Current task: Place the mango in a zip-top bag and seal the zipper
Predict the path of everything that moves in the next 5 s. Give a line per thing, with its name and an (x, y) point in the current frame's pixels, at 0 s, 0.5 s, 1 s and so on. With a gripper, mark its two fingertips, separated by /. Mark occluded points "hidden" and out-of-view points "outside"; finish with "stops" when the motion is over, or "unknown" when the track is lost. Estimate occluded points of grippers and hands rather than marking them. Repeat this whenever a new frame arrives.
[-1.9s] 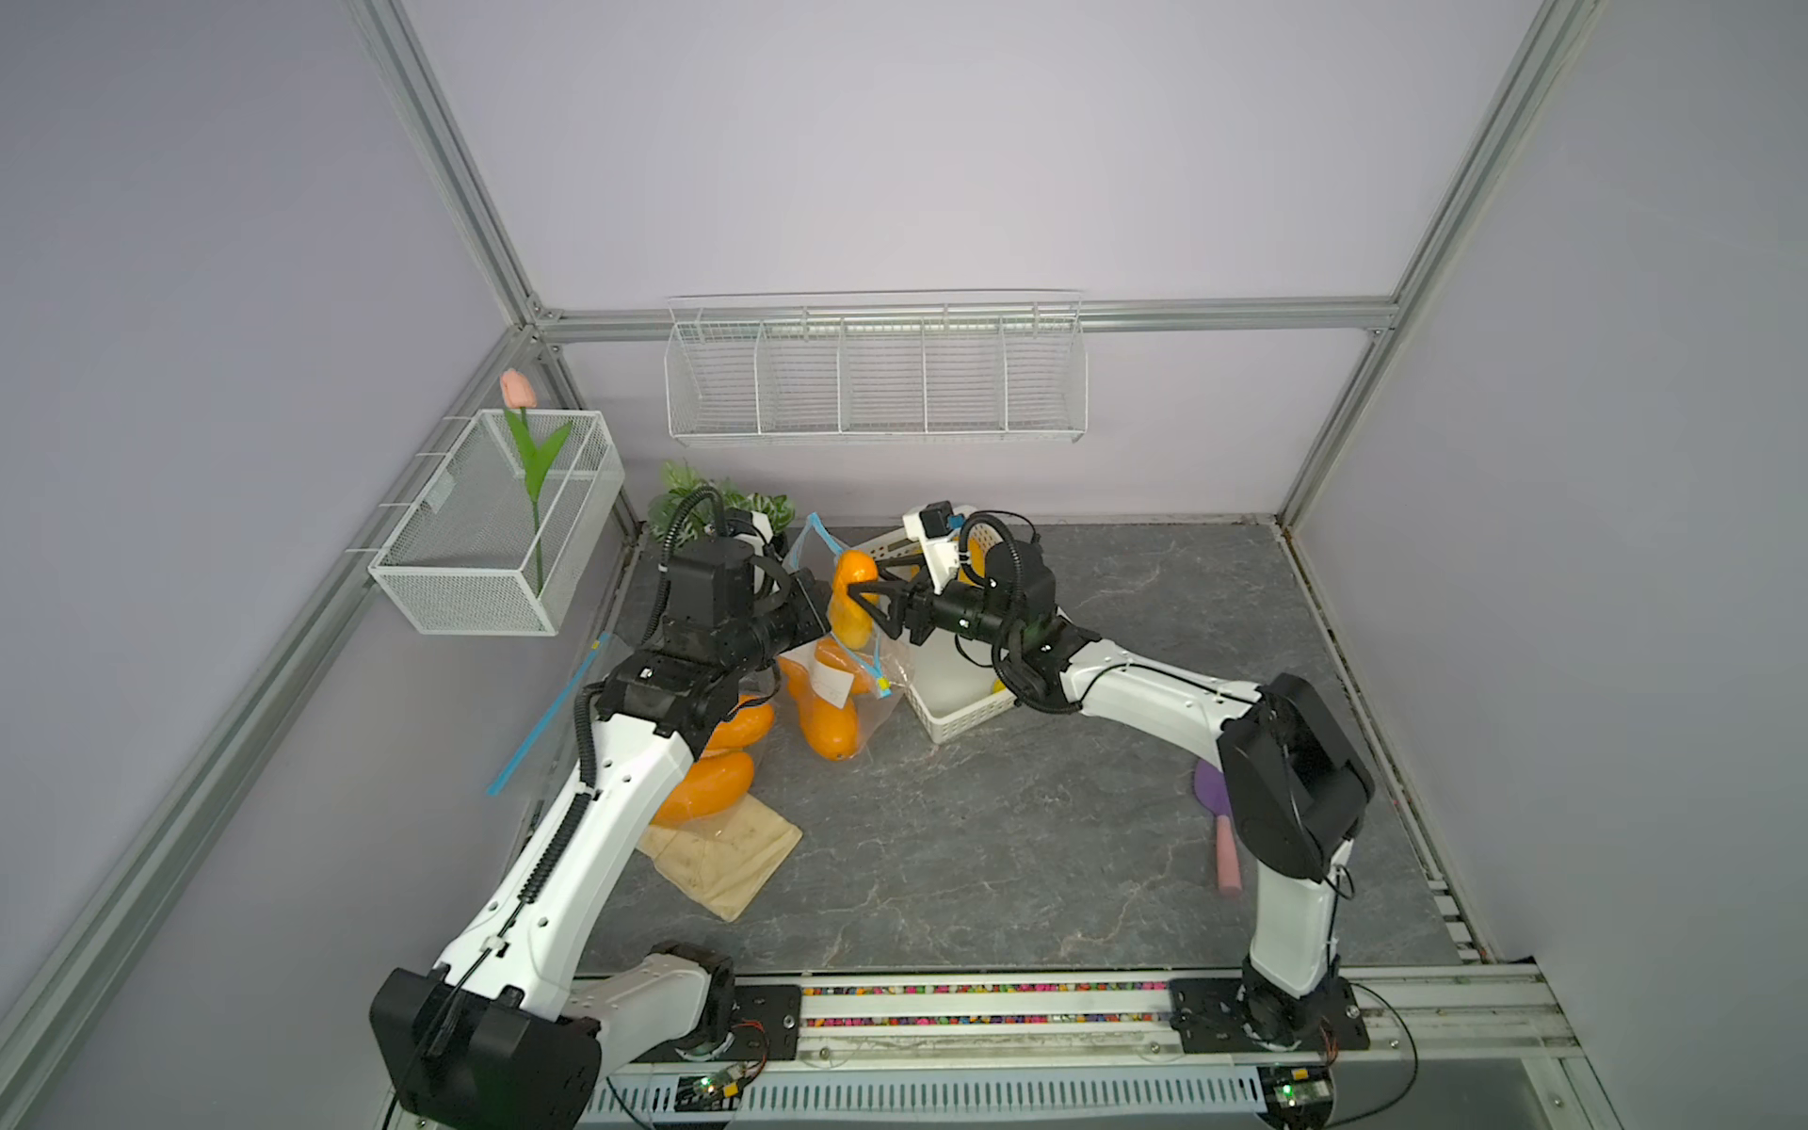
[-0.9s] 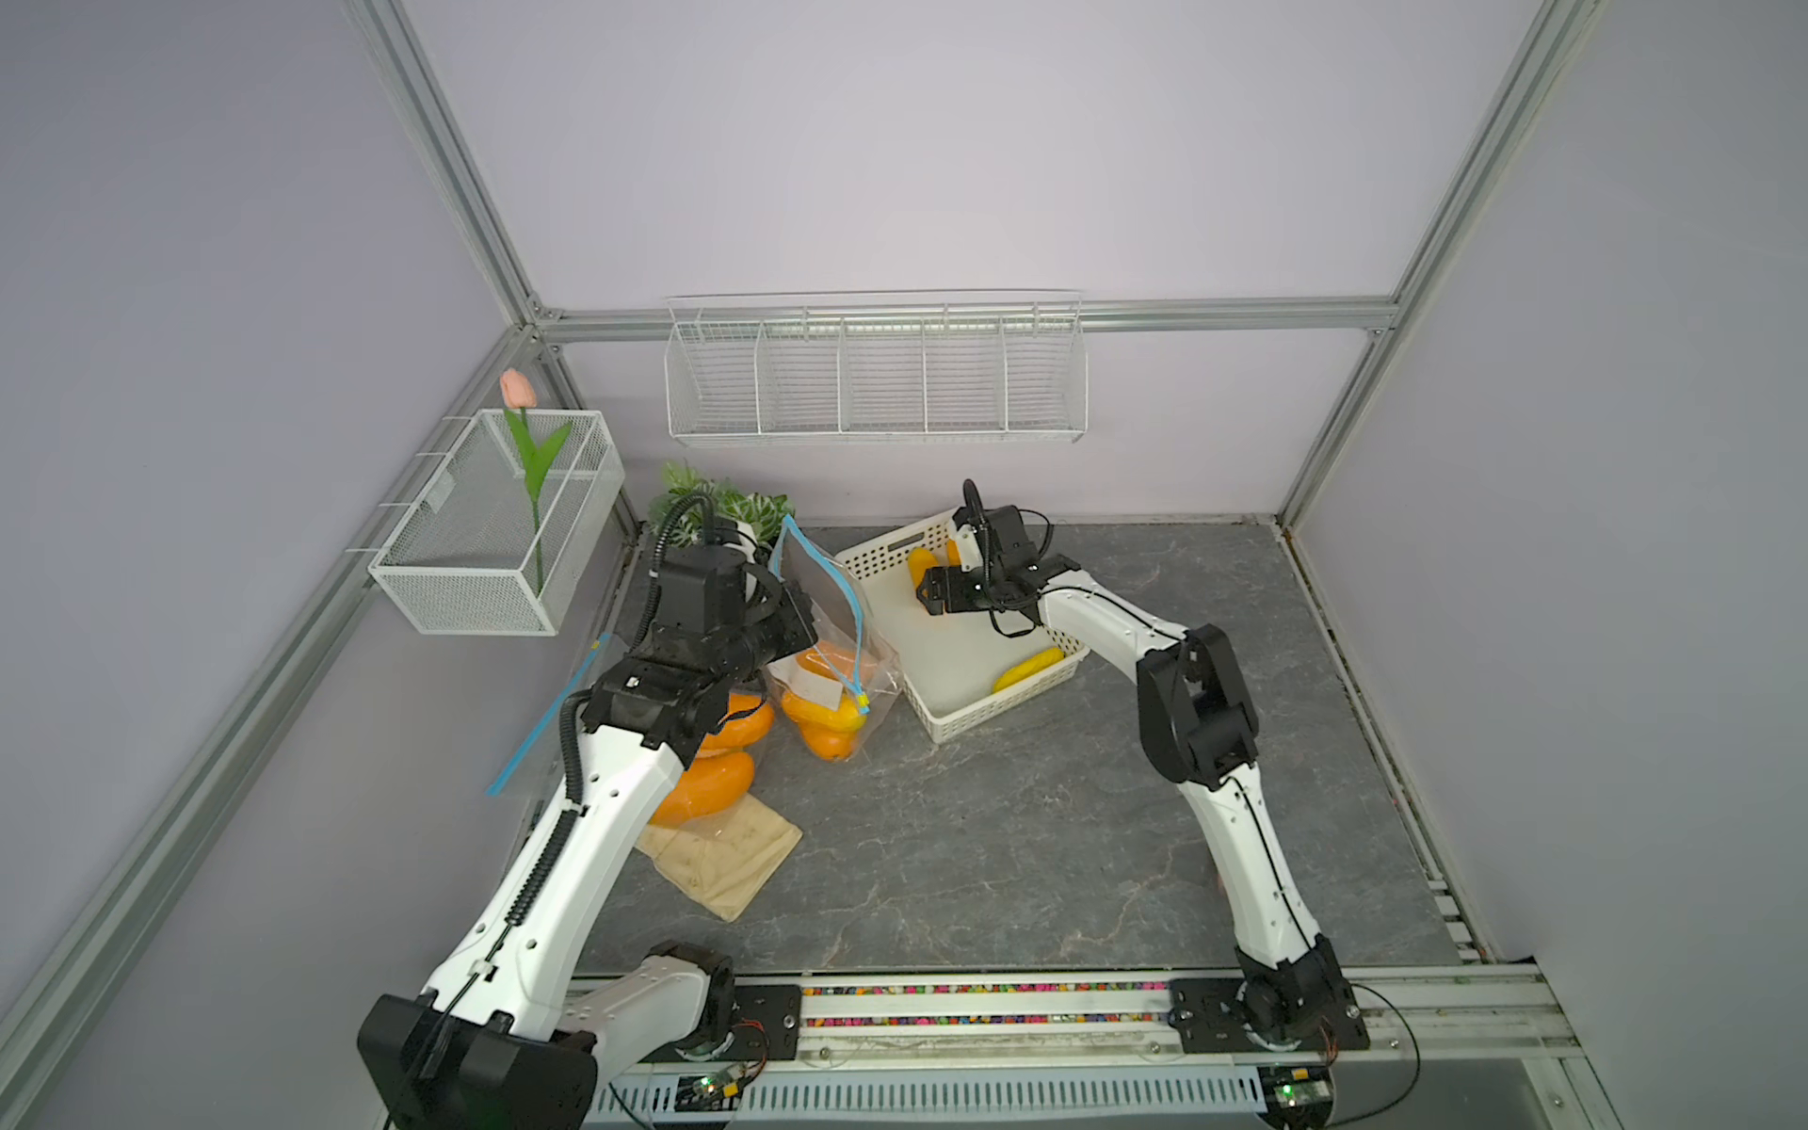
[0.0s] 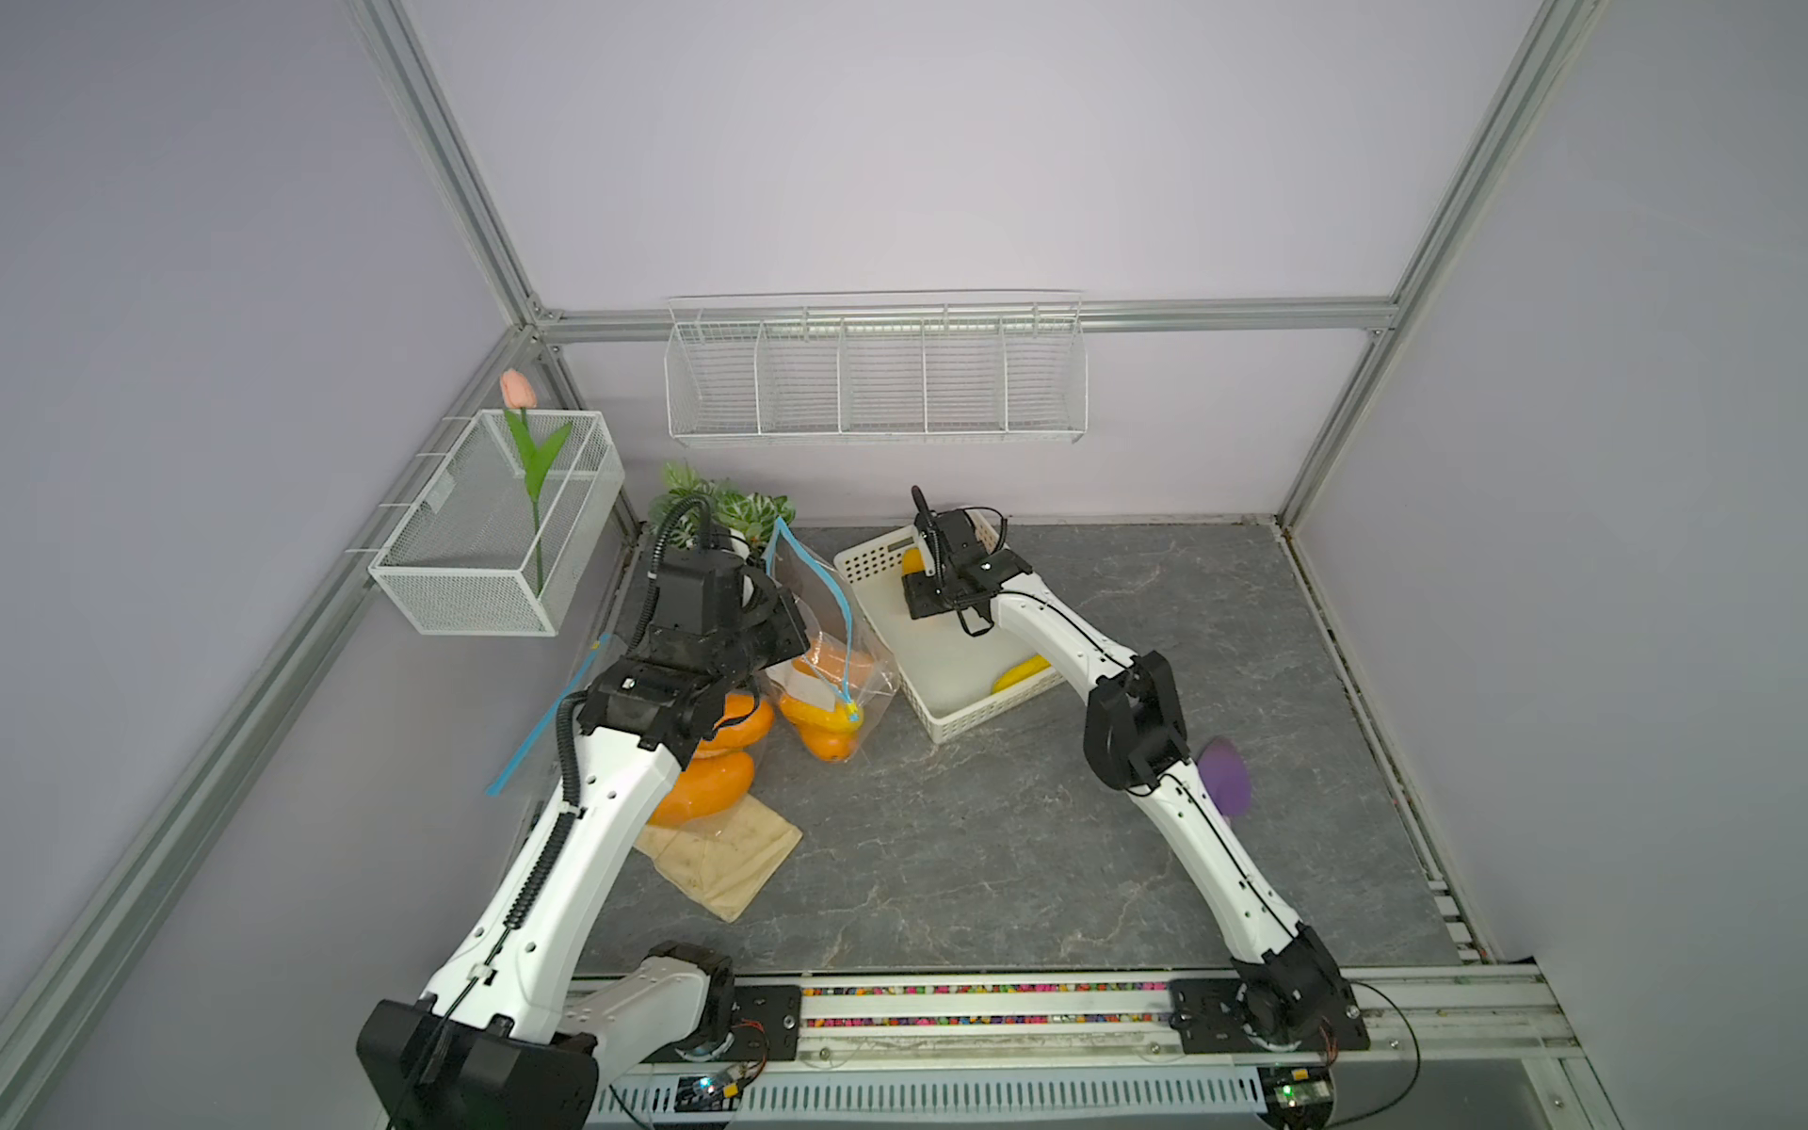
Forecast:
long orange mango: (918, 576) (931, 556) (943, 536) (897, 552) (855, 585) (847, 626) (860, 649) stops
robot's left gripper: (793, 611)/(794, 610) (789, 611)/(791, 611) (810, 598)/(812, 597) (824, 589)/(825, 588) (817, 581)/(818, 581) stops
robot's right gripper: (908, 596)/(942, 587) (914, 596)/(937, 591) (943, 541)/(967, 533) (909, 584)/(924, 569) (847, 607)/(863, 597) (843, 617)/(880, 597) (930, 569)/(976, 558) (993, 628)/(1042, 633) (990, 648)/(1041, 654) (964, 621)/(1015, 620) (960, 599)/(1007, 594)

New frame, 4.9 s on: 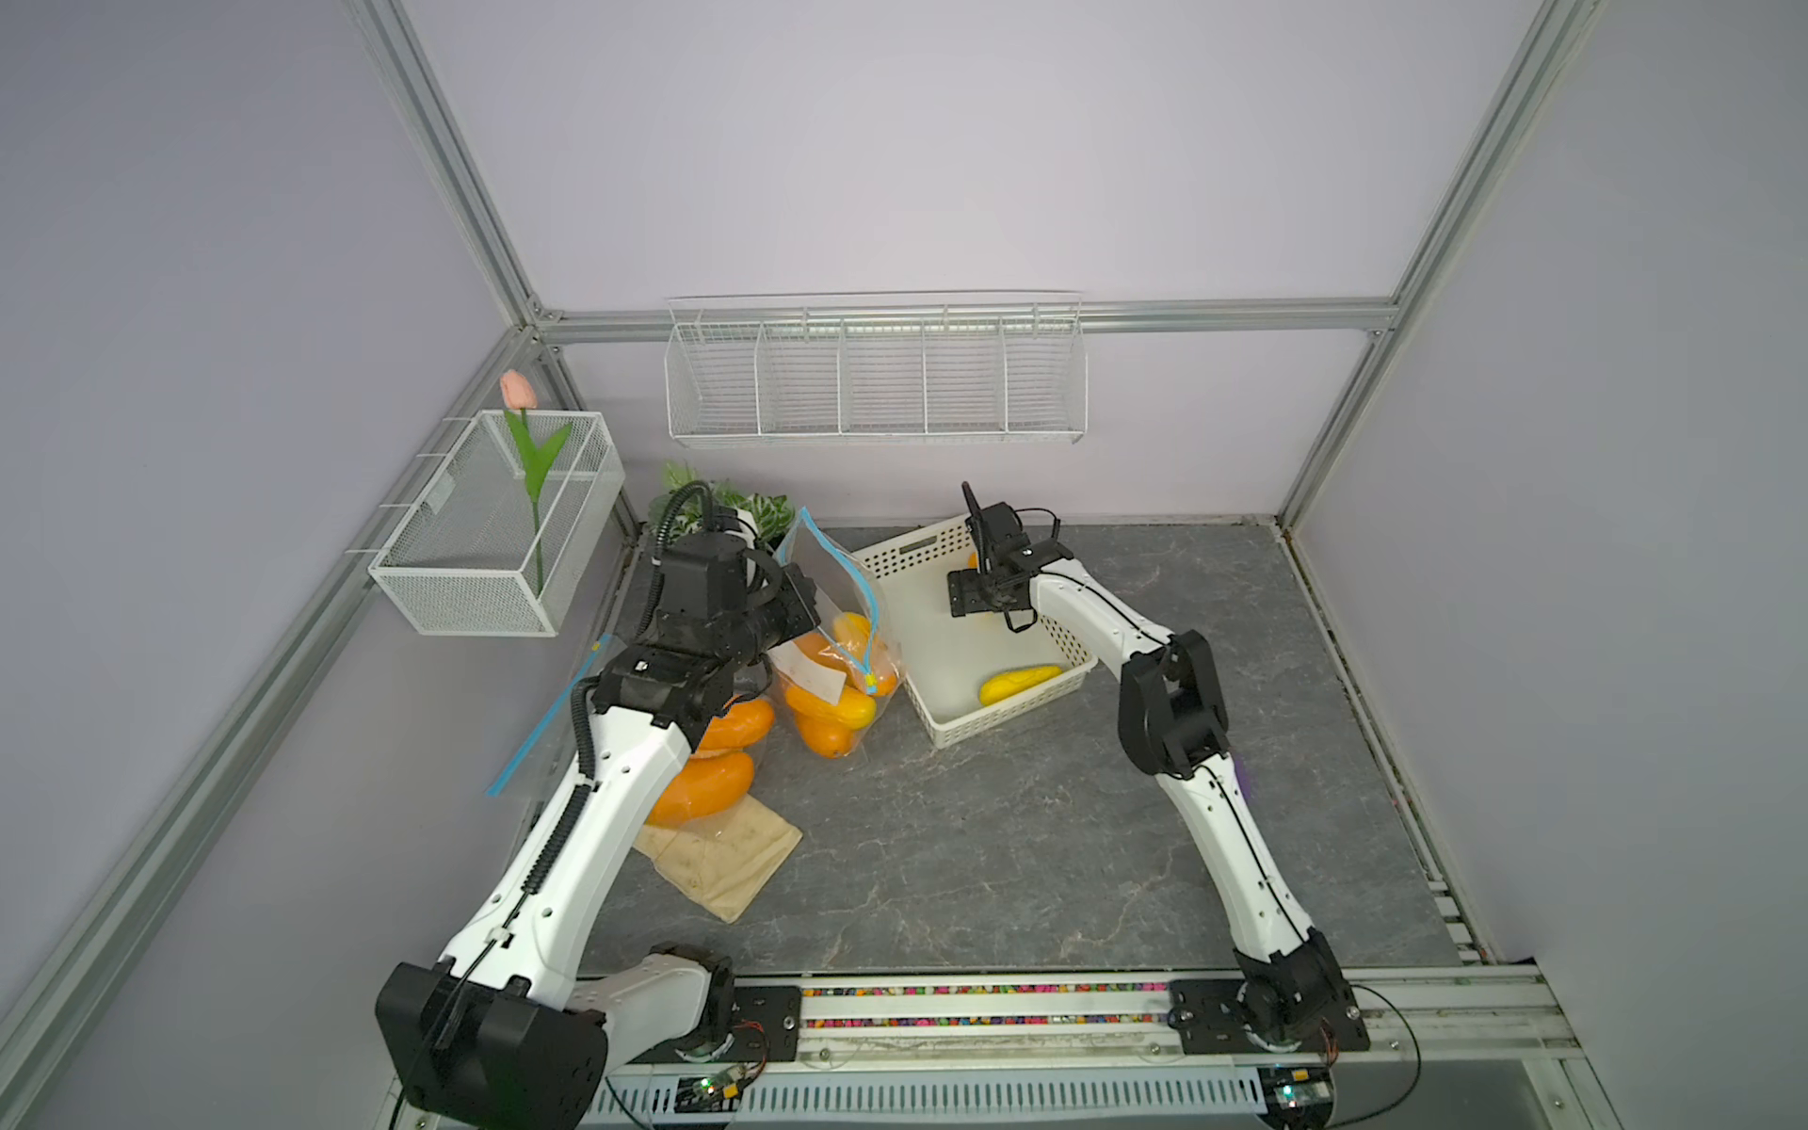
long orange mango: (867, 653) (867, 651) (872, 652) (873, 653) (873, 656) (873, 666) (872, 680) stops
orange mango: (975, 579) (979, 561) (985, 539) (954, 566) (902, 581) (867, 598) (858, 619) (856, 633) stops
robot's left gripper: (811, 586)/(812, 585) (812, 577)/(814, 576) (836, 568)/(838, 567) (841, 565)/(842, 565) (840, 566)/(841, 565) (840, 579)/(841, 578) (837, 603)/(838, 603) (830, 607)/(831, 606) stops
robot's right gripper: (957, 597)/(1008, 592) (970, 594)/(996, 590) (972, 552)/(998, 546) (946, 602)/(964, 587) (888, 611)/(906, 597) (869, 629)/(891, 619) (851, 606)/(891, 594) (974, 600)/(1029, 592) (996, 672)/(1046, 644) (1005, 695)/(1041, 653) (1016, 680)/(1041, 649)

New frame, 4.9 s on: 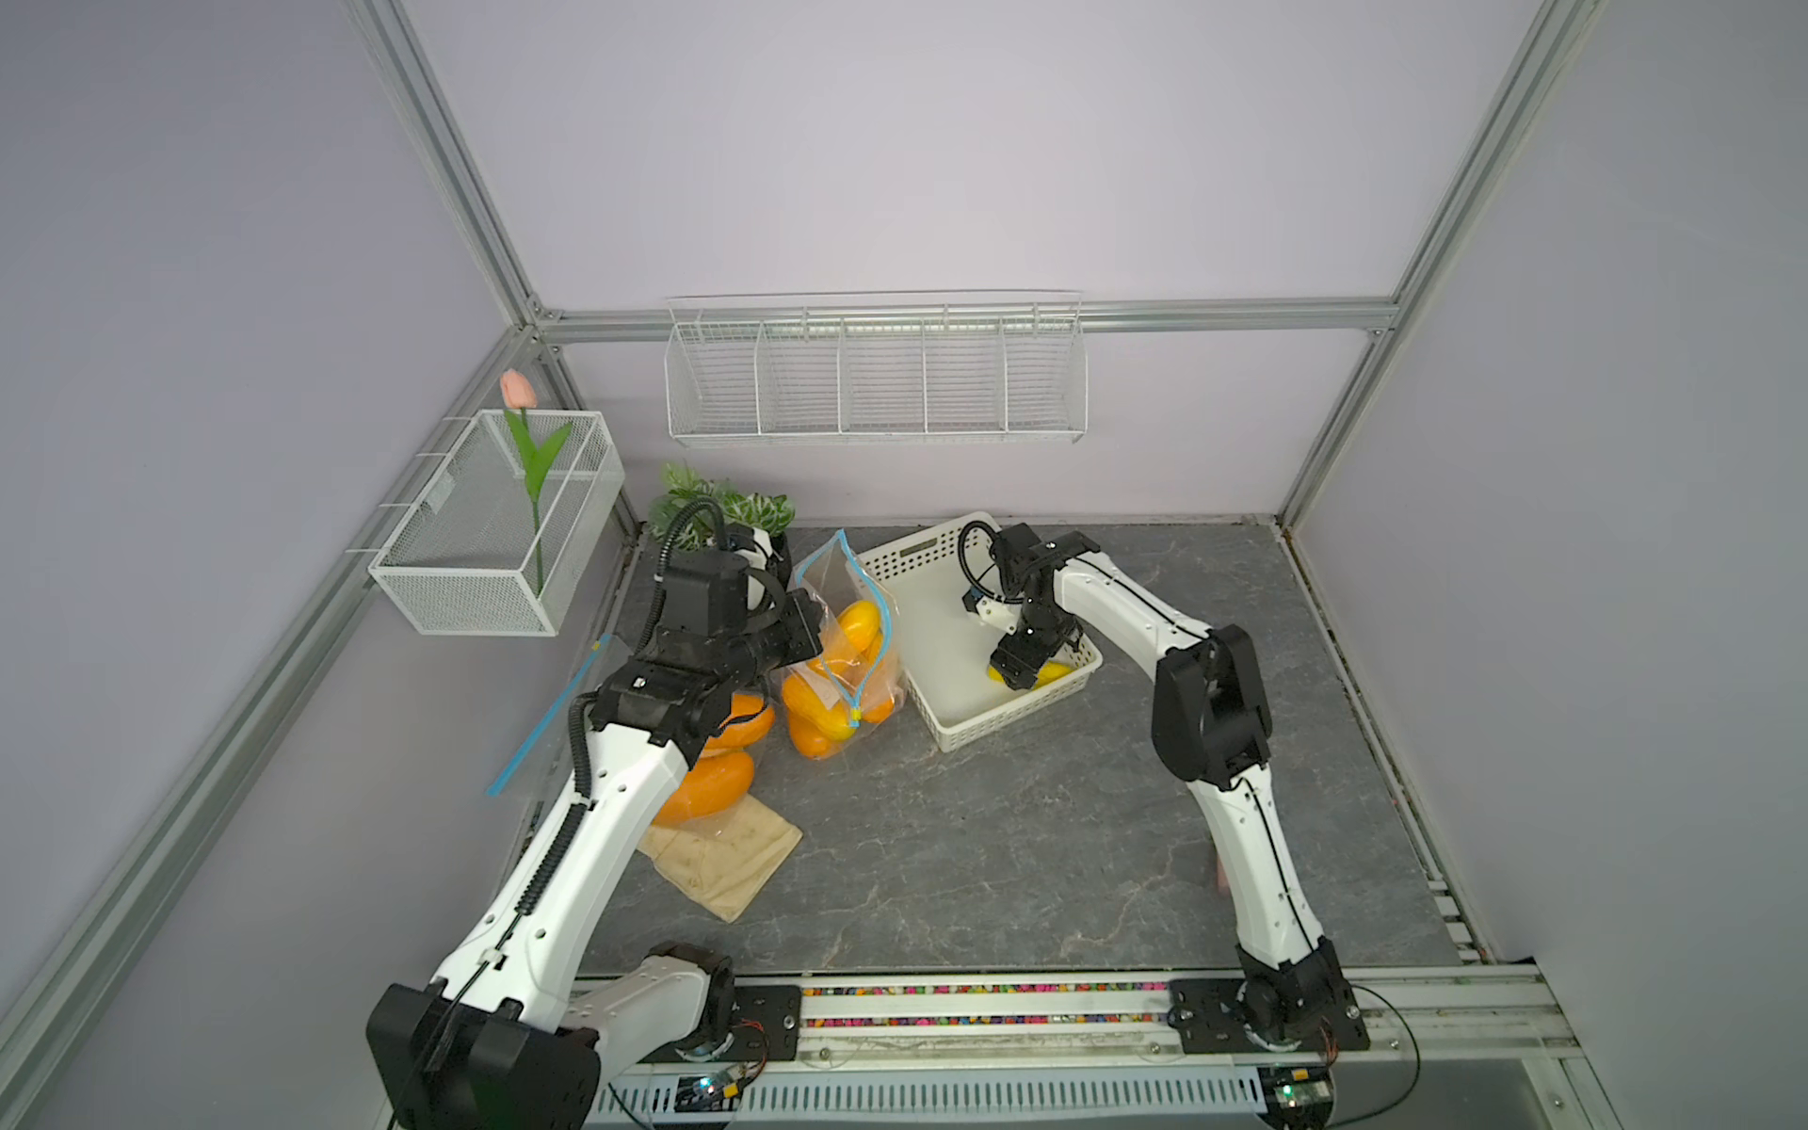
slender yellow mango: (1028, 672) (1016, 638) (949, 590) (872, 563) (845, 629) (839, 660) (851, 671) (861, 663) (876, 660) stops
robot's left gripper: (818, 610)/(819, 610) (818, 610)/(819, 610) (822, 602)/(824, 601) (824, 597)/(825, 596) (821, 584)/(823, 584) (817, 583)/(818, 583) (836, 588)/(837, 588) (837, 581)/(870, 574) (774, 592)/(829, 594) (834, 627)/(878, 650) (853, 629)/(882, 649)
robot's right gripper: (1014, 686)/(1043, 648) (1003, 647)/(1019, 633) (957, 554)/(976, 548) (869, 552)/(883, 548) (834, 591)/(868, 573) (922, 628)/(942, 559) (909, 686)/(906, 623) (882, 673)/(880, 654) (884, 637)/(884, 634) (885, 616)/(885, 613) (891, 624)/(892, 620)

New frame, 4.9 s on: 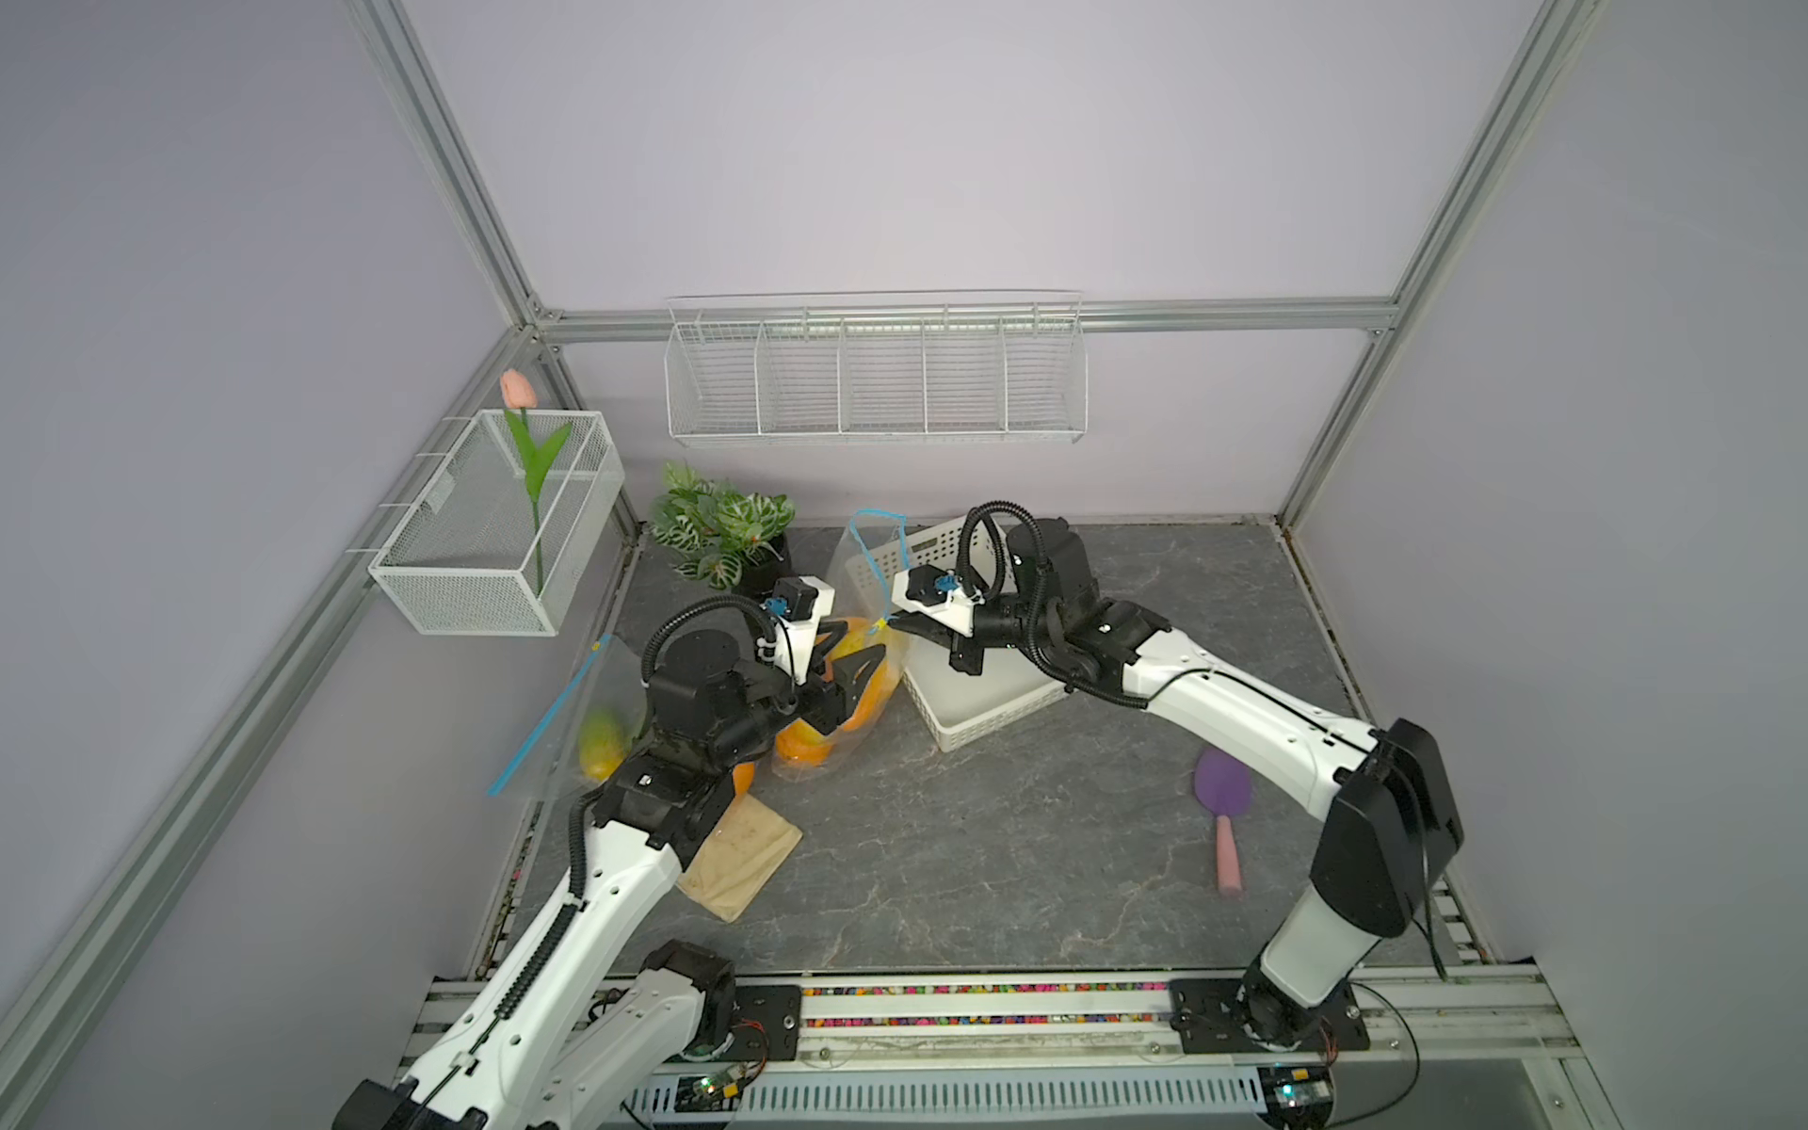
yellow-orange mango: (819, 718) (814, 723) (814, 726) (867, 757) (878, 717) (885, 726) (891, 735) (899, 730) (904, 746) (902, 734) (901, 723)
long orange mango: (859, 703) (856, 703) (859, 706) (921, 749) (930, 729) (940, 742) (946, 754) (951, 759) (949, 780) (947, 770) (940, 762)
orange mango: (867, 661) (873, 670) (873, 672) (915, 712) (940, 699) (950, 711) (955, 722) (962, 728) (963, 749) (961, 739) (958, 733)
slender yellow mango: (879, 653) (881, 655) (884, 653) (918, 667) (965, 656) (979, 665) (987, 681) (1005, 702) (1011, 729) stops
large deep-orange mango: (802, 734) (802, 737) (811, 743) (887, 802) (883, 755) (885, 767) (890, 777) (897, 770) (895, 791) (891, 777) (888, 763)
clear zip-top bag with blue zipper: (850, 650) (850, 653) (853, 653) (904, 692) (940, 665) (951, 675) (958, 688) (972, 698) stops
robot's left gripper: (847, 627)/(882, 650) (869, 623)/(884, 634) (875, 623)/(876, 624) (882, 573)/(883, 574) (946, 599)/(947, 600) (958, 601)/(958, 603) (954, 612)/(954, 614) stops
robot's right gripper: (890, 624)/(890, 621) (895, 627)/(895, 622) (917, 622)/(924, 581) (927, 617)/(931, 558) (990, 615)/(1003, 554) (967, 623)/(971, 572) (968, 620)/(973, 566) (950, 638)/(951, 606) stops

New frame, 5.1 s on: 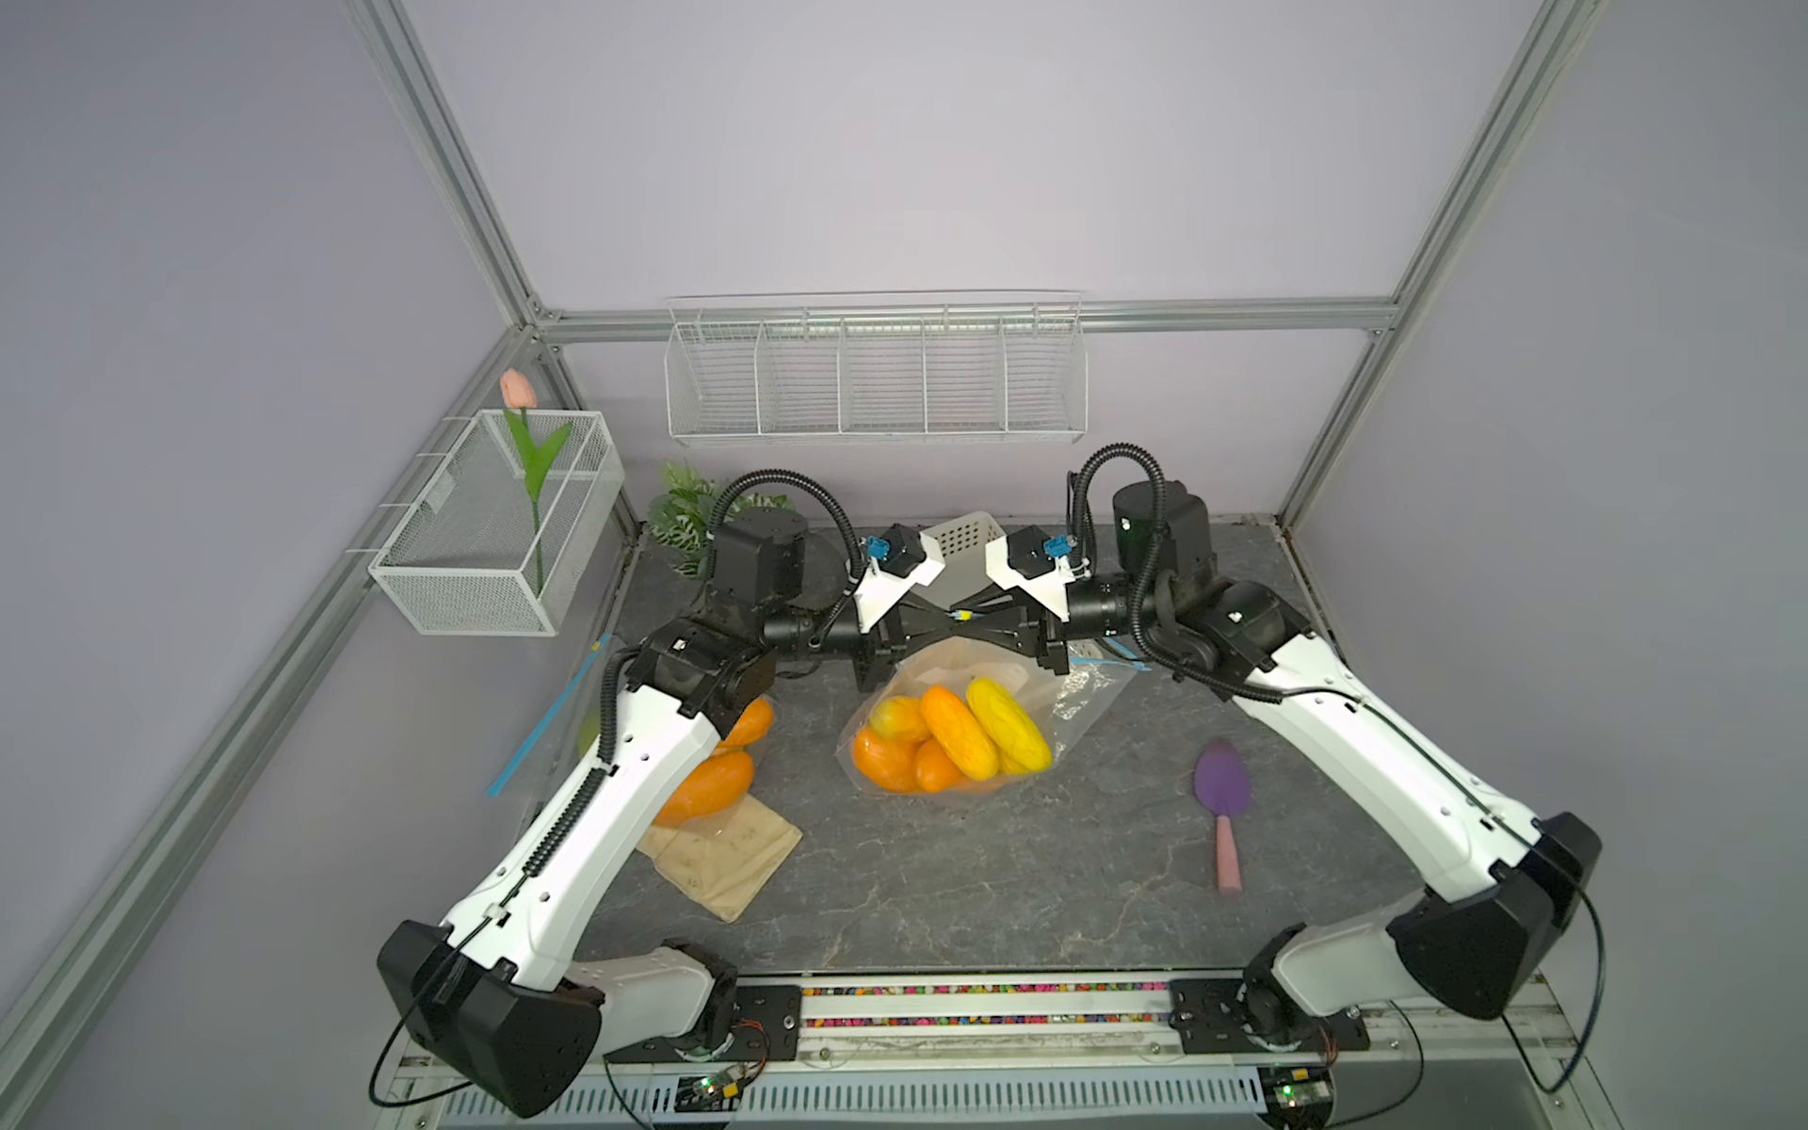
yellow-orange mango: (901, 720) (898, 732) (901, 740) (895, 726) (893, 723) (881, 703) (879, 703) (971, 624) (1063, 544) (1096, 547) (1119, 590)
long orange mango: (938, 760) (944, 763) (949, 768) (938, 765) (935, 760) (918, 743) (918, 740) (1004, 668) (1090, 596) (1118, 575) (1146, 596)
orange mango: (958, 732) (955, 729) (958, 732) (957, 731) (952, 726) (938, 706) (935, 703) (1021, 630) (1107, 557) (1139, 555) (1162, 589)
slender yellow mango: (1009, 723) (1000, 709) (1003, 709) (1002, 717) (1000, 712) (980, 692) (977, 686) (1069, 620) (1160, 553) (1179, 540) (1207, 573)
large deep-orange mango: (887, 760) (887, 771) (896, 783) (881, 765) (879, 763) (873, 751) (873, 751) (964, 674) (1055, 597) (1077, 576) (1098, 603)
clear zip-top bag with blue zipper: (972, 701) (969, 698) (972, 701) (968, 699) (963, 692) (949, 672) (952, 670) (1050, 596) (1147, 523) (1160, 535) (1172, 581)
robot's left gripper: (960, 624)/(961, 626) (949, 619)/(950, 621) (953, 621)/(954, 622) (951, 618)/(951, 620) (936, 603)/(937, 604) (898, 570)/(899, 571) (888, 565)/(889, 566) (935, 521)/(936, 522) (1096, 383)/(1097, 384) (1123, 460)/(1157, 472) (1057, 443)/(1120, 463)
robot's right gripper: (952, 628)/(952, 612) (971, 617)/(972, 593) (957, 625)/(956, 587) (950, 614)/(949, 606) (988, 609)/(989, 602) (1064, 617)/(1068, 611) (1093, 617)/(1097, 612) (1086, 610)/(1109, 575) (1180, 589)/(1247, 569) (1196, 597)/(1263, 587) (1193, 600)/(1257, 591)

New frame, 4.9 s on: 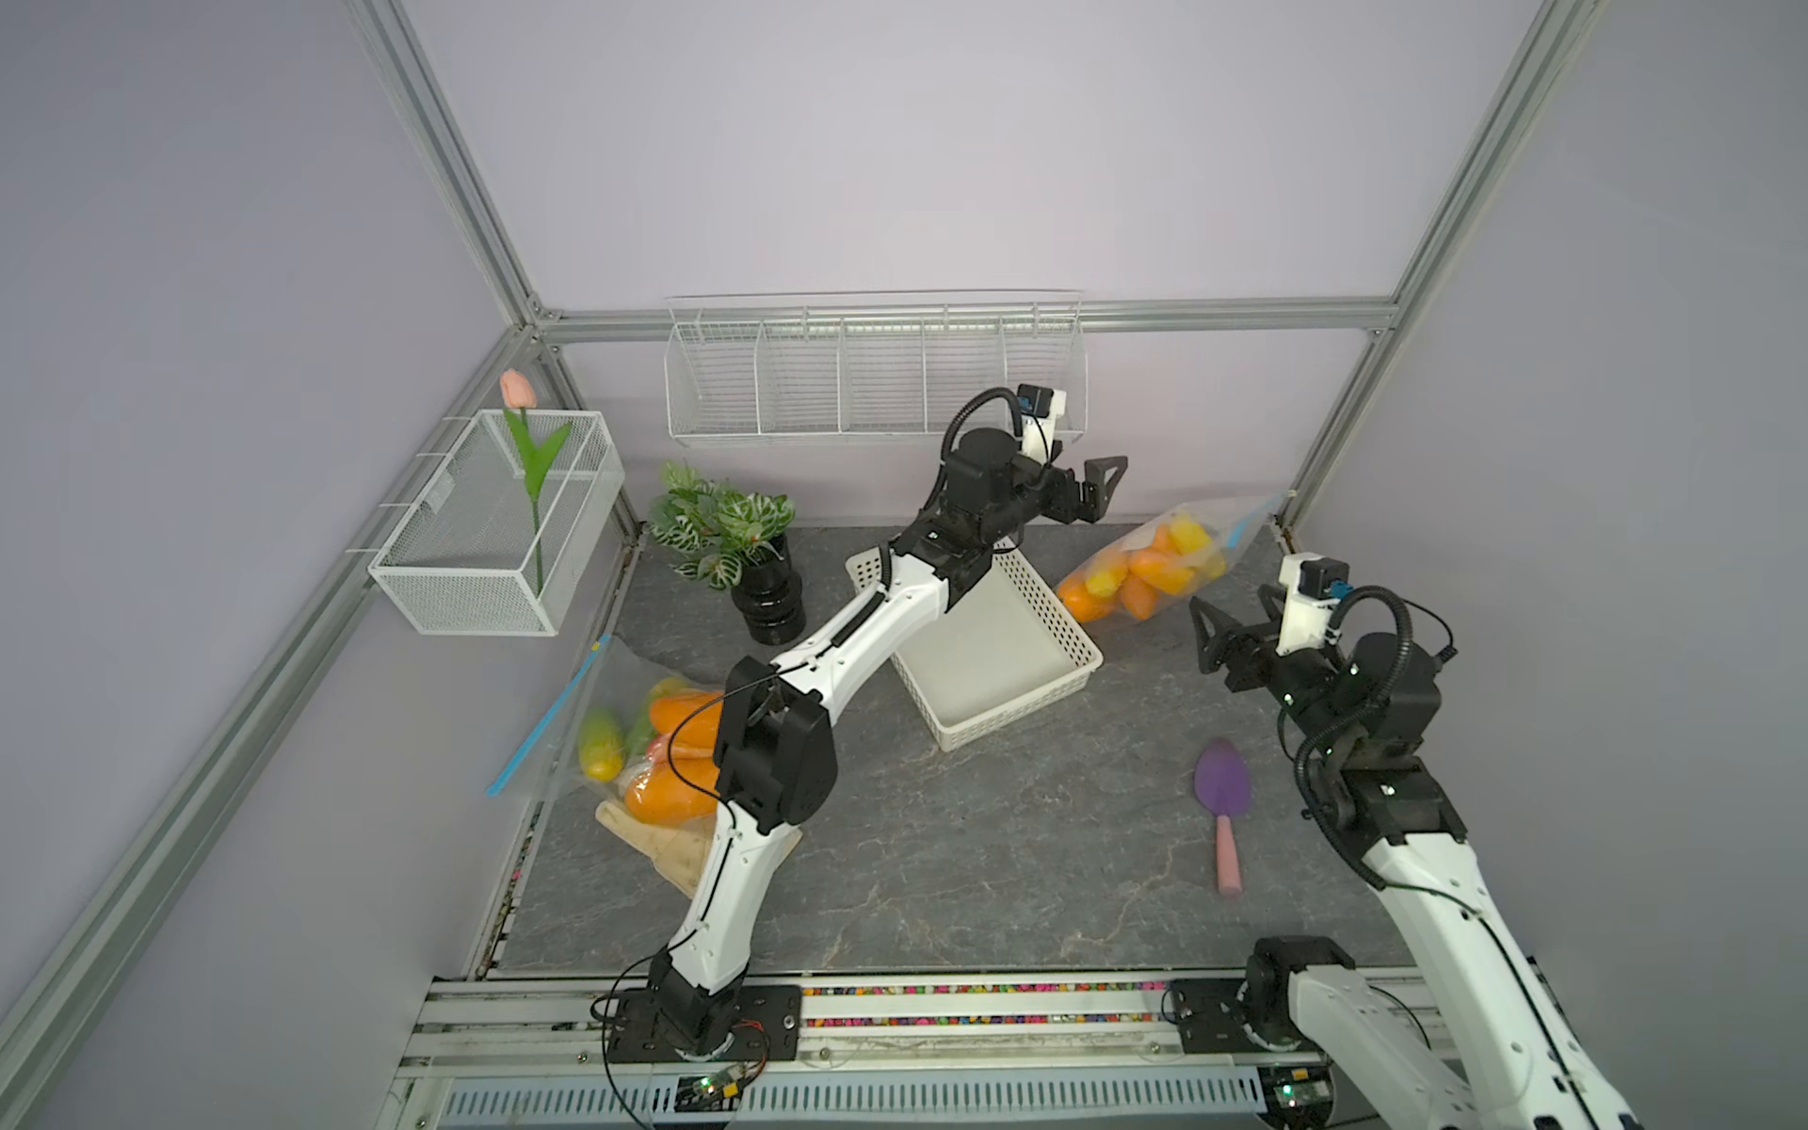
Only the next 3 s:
yellow-orange mango: (1107, 579) (1164, 633) stops
long orange mango: (1138, 593) (1178, 605) stops
orange mango: (1161, 571) (1167, 661) stops
slender yellow mango: (1195, 542) (1254, 695) hidden hidden hidden hidden (1271, 678)
large deep-orange mango: (1090, 599) (1130, 621) stops
clear zip-top bag with blue zipper: (1167, 562) (1192, 658) (1198, 650) stops
robot's left gripper: (1072, 447)/(1134, 466) (880, 529)/(957, 535) (657, 696)/(734, 674) (663, 694)/(737, 677) (695, 671)/(767, 665) (688, 664)/(759, 653) (683, 666)/(754, 653)
robot's right gripper: (1193, 599)/(1258, 590) (1195, 596)/(1256, 594) (1191, 653)/(1252, 652) (1187, 647)/(1248, 643) (1167, 697)/(1224, 693) (1180, 668)/(1239, 669) (1180, 670)/(1240, 671)

